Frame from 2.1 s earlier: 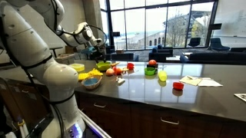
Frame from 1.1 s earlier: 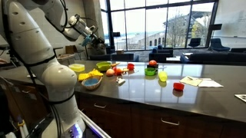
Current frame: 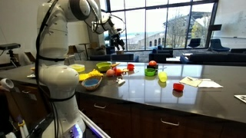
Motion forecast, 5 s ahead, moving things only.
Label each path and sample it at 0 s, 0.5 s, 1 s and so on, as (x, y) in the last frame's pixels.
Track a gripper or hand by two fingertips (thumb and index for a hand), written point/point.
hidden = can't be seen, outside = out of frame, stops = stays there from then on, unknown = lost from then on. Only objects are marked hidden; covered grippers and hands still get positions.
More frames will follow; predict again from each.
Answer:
human hand: (4, 86)/(8, 90) outside outside (2, 70)/(4, 72) (8, 71)/(13, 75) (14, 78)/(20, 82) outside outside outside outside outside
gripper: (124, 50)/(120, 50) (126, 52)/(123, 49) (133, 50)/(130, 46) (134, 50)/(130, 47) (144, 47)/(143, 44) (139, 49)/(140, 48) (141, 54)/(143, 54) (142, 54)/(143, 53) (144, 54)/(145, 51) (147, 58)/(149, 56) (153, 60)/(157, 57)

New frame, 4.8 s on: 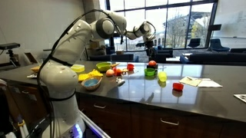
gripper: (151, 60)/(155, 58) (155, 58)/(158, 55) (155, 59)/(158, 56) (156, 58)/(160, 54) (157, 59)/(161, 55) (157, 59)/(161, 55) (157, 59)/(161, 55) (157, 59)/(161, 55) (157, 59)/(161, 55) (157, 60)/(161, 55) (155, 61)/(158, 58)

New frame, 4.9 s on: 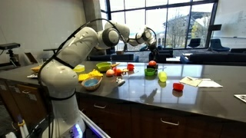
gripper: (156, 61)/(159, 57) (154, 65)/(156, 63) (157, 66)/(161, 62) (158, 68)/(162, 63) (158, 69)/(162, 65) (158, 70)/(162, 67) (155, 73)/(157, 70) (156, 71)/(158, 68) (158, 67)/(161, 62) (158, 67)/(161, 63) (158, 69)/(161, 64)

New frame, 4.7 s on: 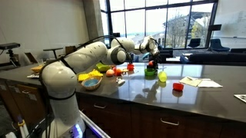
metal spoon: (159, 68) (159, 68) (159, 68) (159, 68) (159, 69) (159, 70) (158, 70) (158, 70) (157, 67) (156, 62) (150, 60)
gripper: (158, 68)/(161, 64) (157, 70)/(160, 65) (157, 71)/(160, 67) (156, 72)/(160, 68) (157, 72)/(159, 70) (157, 72)/(158, 70) (156, 72)/(159, 69) (157, 71)/(158, 70) (157, 68)/(157, 67) (158, 61)/(158, 60) (151, 60)/(151, 59)

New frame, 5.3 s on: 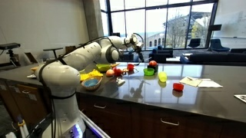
metal spoon: (143, 62) (130, 62) (121, 63) (122, 63) (118, 62) (109, 61) (104, 61) (105, 60) (111, 60) (112, 61) (112, 62)
gripper: (144, 62)/(144, 61) (134, 62)/(134, 62) (126, 62)/(126, 62) (127, 62)/(126, 62) (124, 60)/(123, 61) (112, 60)/(111, 60) (106, 57)/(105, 58) (109, 51)/(108, 52) (115, 52)/(114, 53) (114, 56)/(113, 57) (114, 57)/(113, 57)

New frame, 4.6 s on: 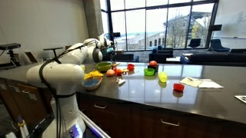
metal spoon: (112, 61) (112, 62) (110, 63) (107, 63) (106, 63) (106, 63) (106, 64) (106, 66) hidden hidden hidden
gripper: (114, 57)/(113, 57) (114, 57)/(113, 58) (110, 56)/(108, 57) (105, 55)/(103, 56) (101, 54)/(100, 54) (99, 51)/(98, 51) (101, 54)/(100, 54) (103, 58)/(102, 58) (105, 59)/(103, 59) (106, 61)/(105, 61) (106, 62)/(105, 61)

